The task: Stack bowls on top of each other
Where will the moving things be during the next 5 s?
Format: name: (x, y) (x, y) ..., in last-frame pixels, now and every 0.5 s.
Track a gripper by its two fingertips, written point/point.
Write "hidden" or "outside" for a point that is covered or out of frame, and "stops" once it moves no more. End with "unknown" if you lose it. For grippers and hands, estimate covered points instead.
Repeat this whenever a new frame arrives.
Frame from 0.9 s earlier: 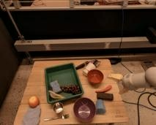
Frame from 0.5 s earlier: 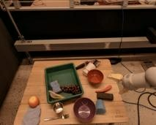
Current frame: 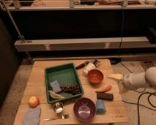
red-orange bowl: (95, 77) (95, 77) (95, 77) (95, 77) (95, 77) (95, 77) (95, 77) (93, 76) (100, 77) (101, 88) (101, 94)
white pill bottle: (89, 69) (89, 69) (89, 69) (89, 69) (89, 69) (89, 69) (89, 69) (88, 68) (90, 70) (93, 74) (97, 78)
robot's right gripper: (118, 90)/(107, 77) (118, 90)/(107, 77) (118, 90)/(107, 77) (116, 85)/(105, 73) (110, 82)/(100, 73) (107, 81)/(97, 73) (103, 79)/(97, 74) (100, 78)/(99, 78) (107, 81)/(106, 81) (111, 92)/(110, 91) (110, 97)/(110, 96)

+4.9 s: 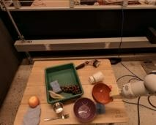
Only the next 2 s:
red-orange bowl: (102, 93) (97, 98) (92, 103) (88, 105) (87, 106)
white pill bottle: (97, 78) (98, 80) (98, 80) (96, 77) (94, 75)
robot's right gripper: (110, 96)/(110, 96) (107, 100)/(106, 99) (100, 102)/(99, 102) (99, 104)/(93, 104) (102, 103)/(90, 104)

